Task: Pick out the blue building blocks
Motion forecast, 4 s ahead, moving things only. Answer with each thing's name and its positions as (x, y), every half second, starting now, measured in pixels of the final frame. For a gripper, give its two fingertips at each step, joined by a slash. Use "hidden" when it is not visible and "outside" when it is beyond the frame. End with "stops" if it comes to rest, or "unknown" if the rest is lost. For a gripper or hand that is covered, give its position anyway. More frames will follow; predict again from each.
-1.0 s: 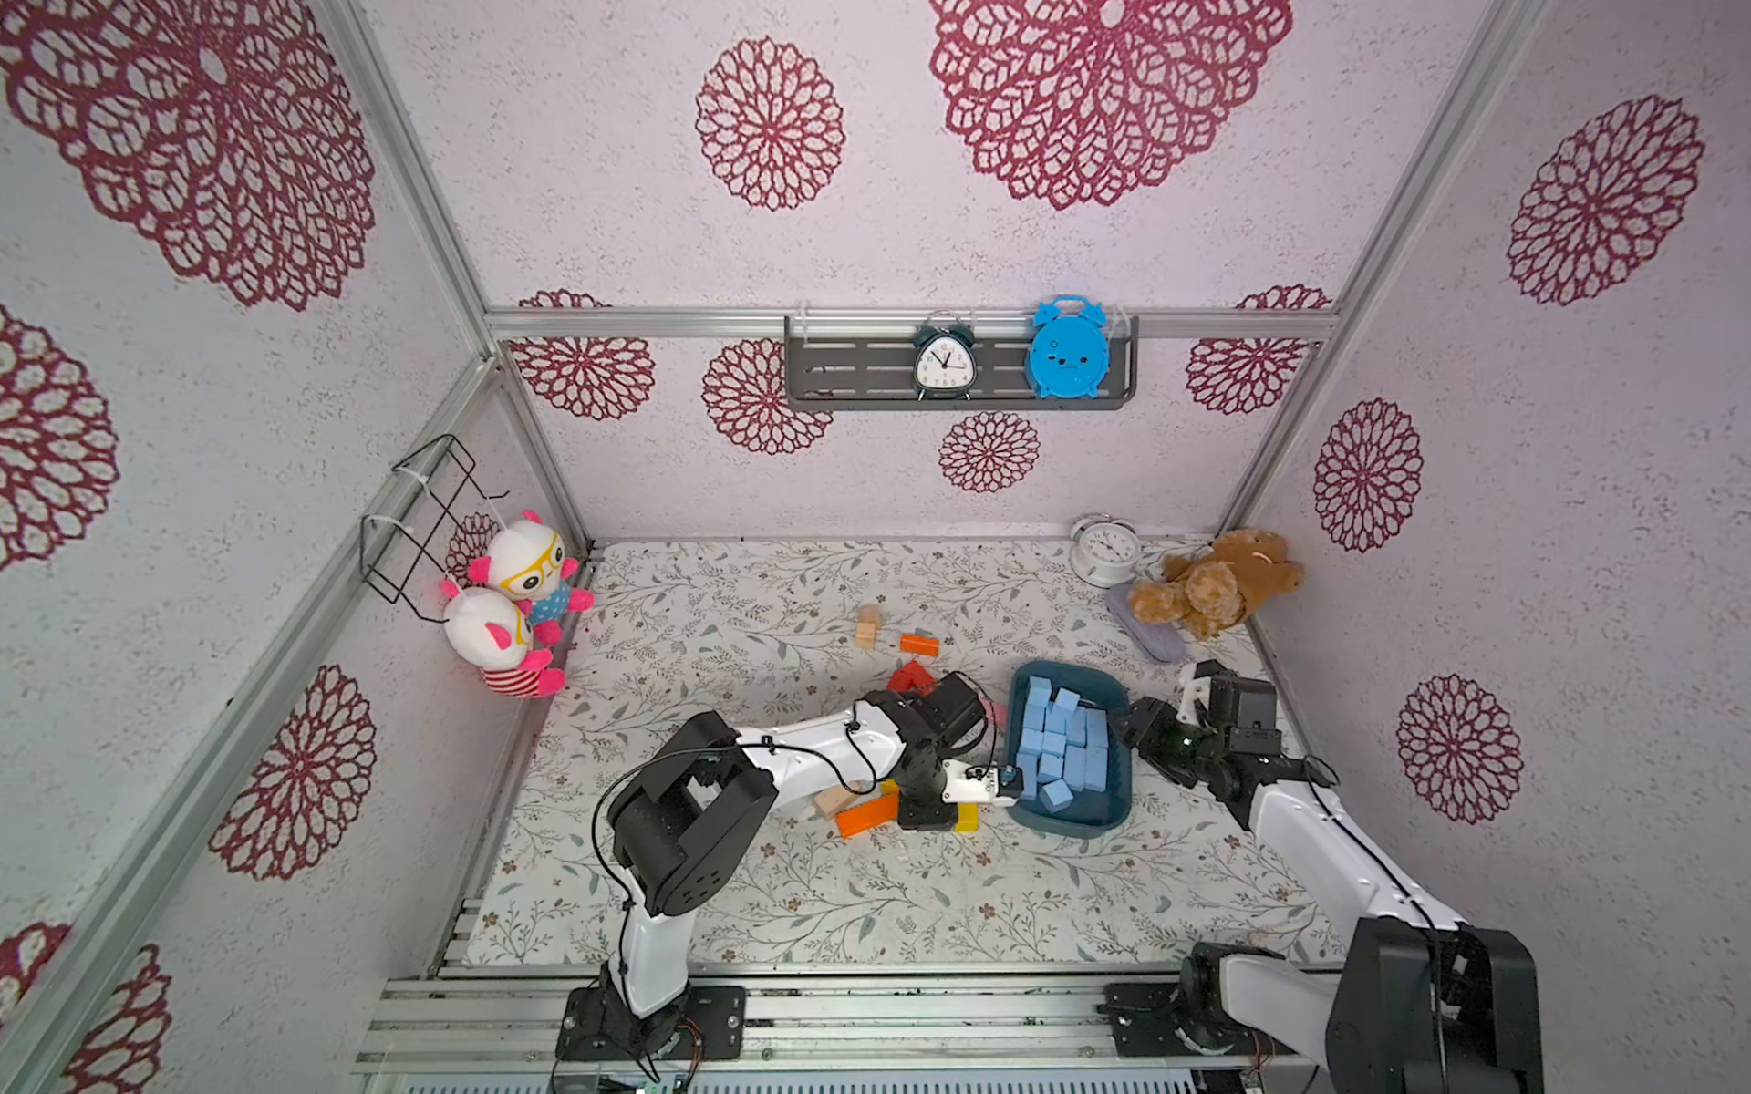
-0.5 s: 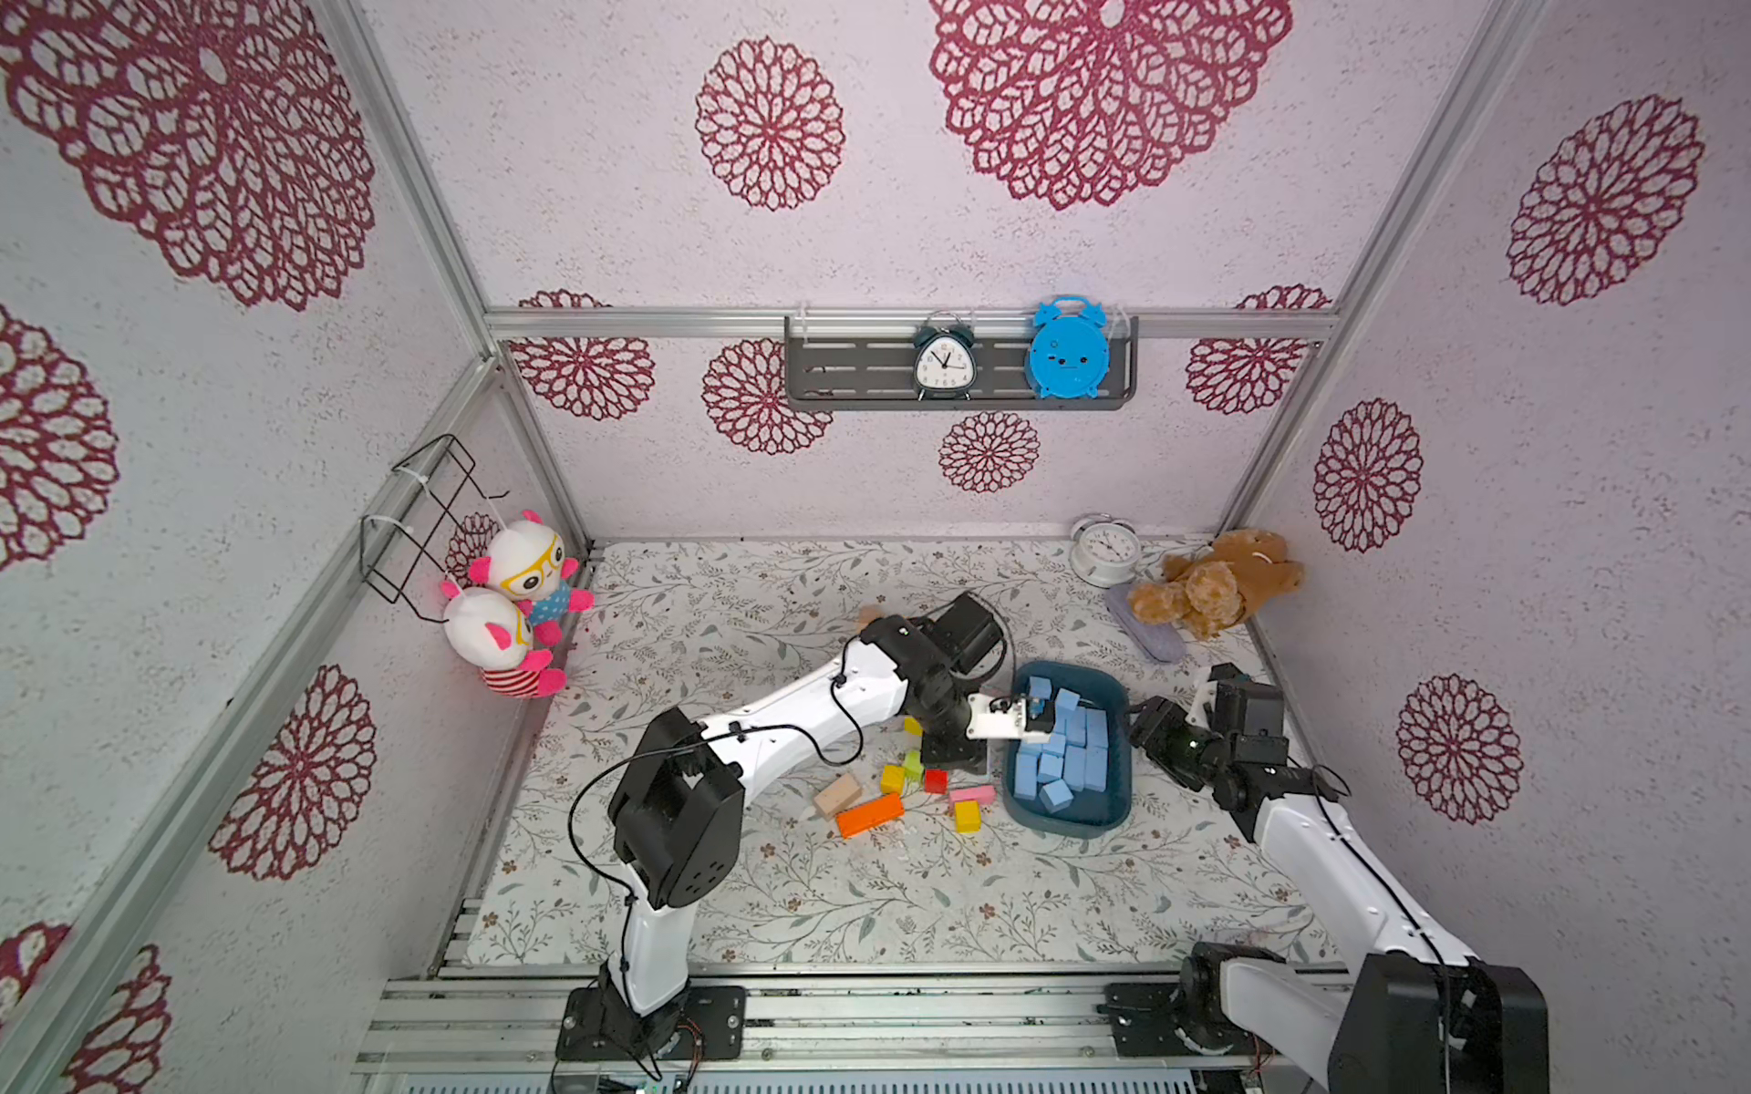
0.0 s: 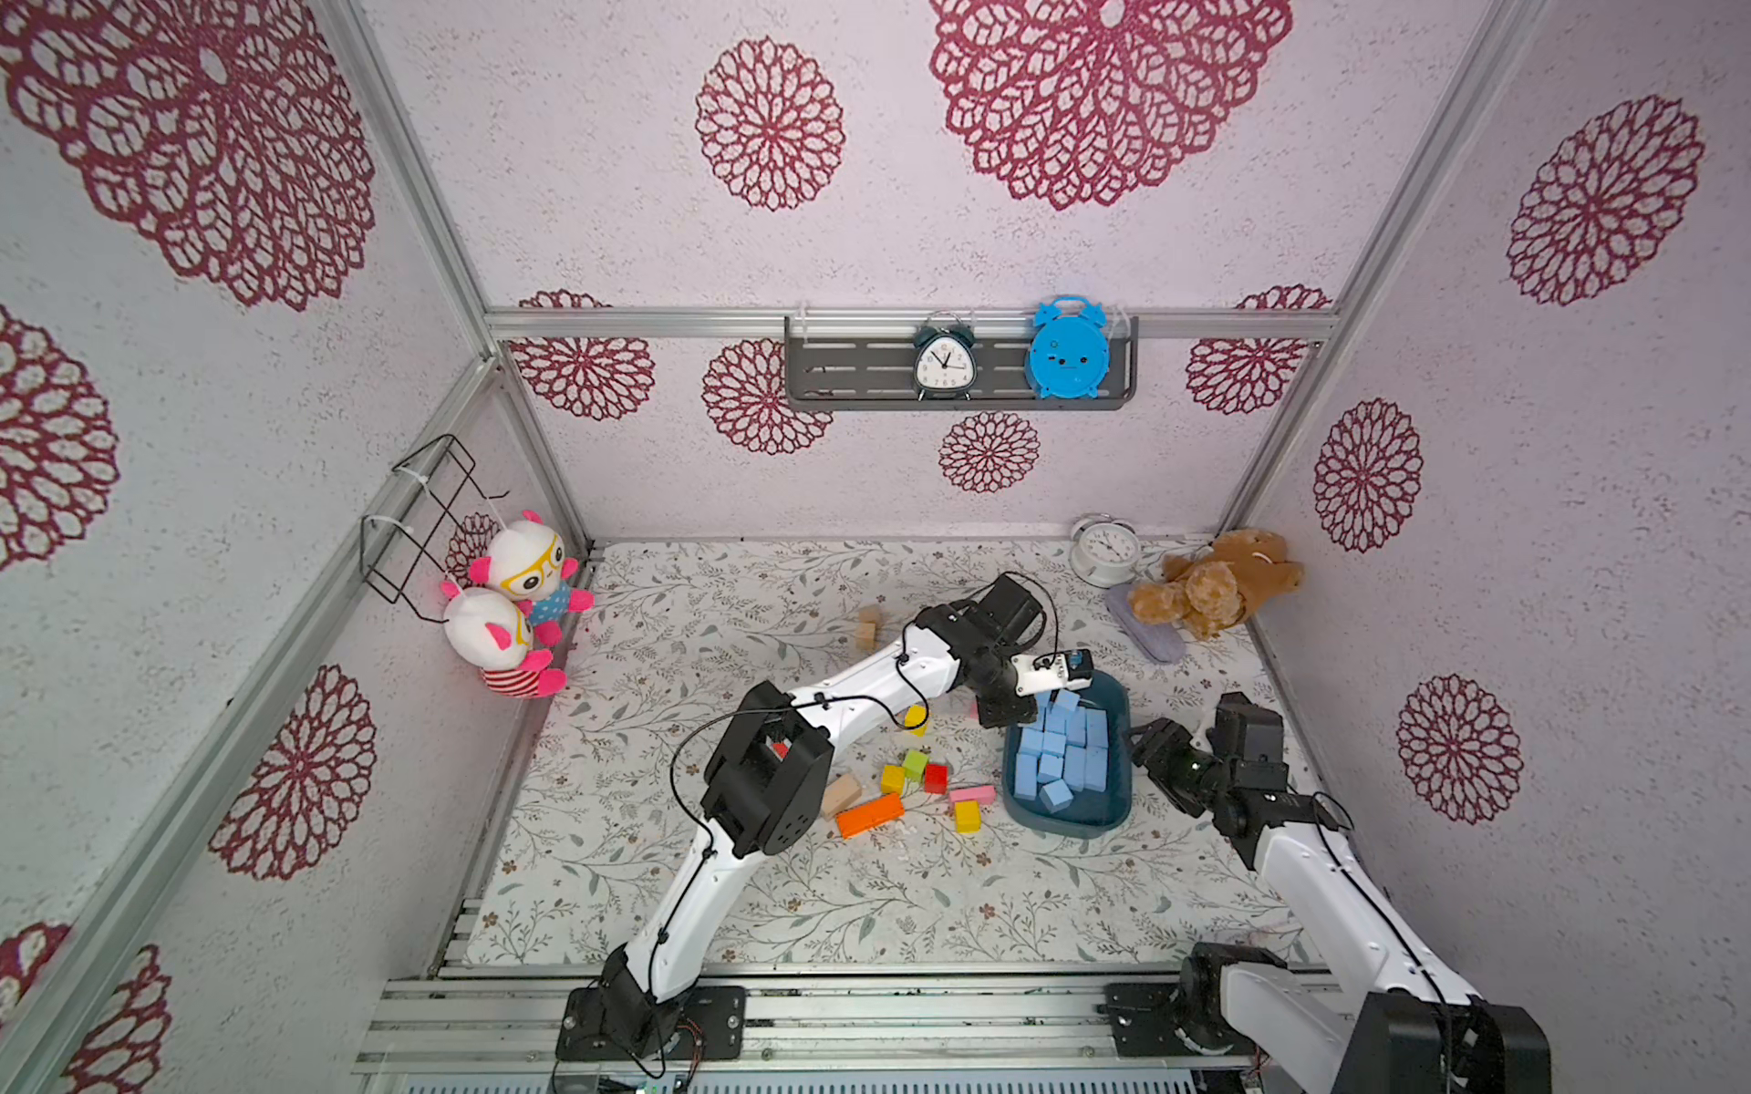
teal bin of blue blocks: (1067, 747) (1067, 747) (1047, 737) (1012, 721) (982, 708) stops
long pink block: (971, 793) (971, 793) (960, 795) (943, 799) stops
short pink block: hidden (985, 711) (967, 705) (935, 694) (908, 686) stops
robot's left gripper: (1026, 695)/(1030, 717) (1036, 665)/(1048, 708) (998, 620)/(1030, 668) (799, 607)/(852, 622) (655, 675)/(715, 665) (652, 684)/(718, 678) (617, 677)/(684, 661) (591, 677)/(659, 657) (585, 693)/(652, 669)
robot's right gripper: (1125, 734)/(1151, 762) (1124, 746)/(1150, 775) (1098, 726)/(1124, 752) (1013, 688)/(1044, 706) (1078, 665)/(1144, 684) (1154, 691)/(1226, 710) (1135, 702)/(1203, 714) stops

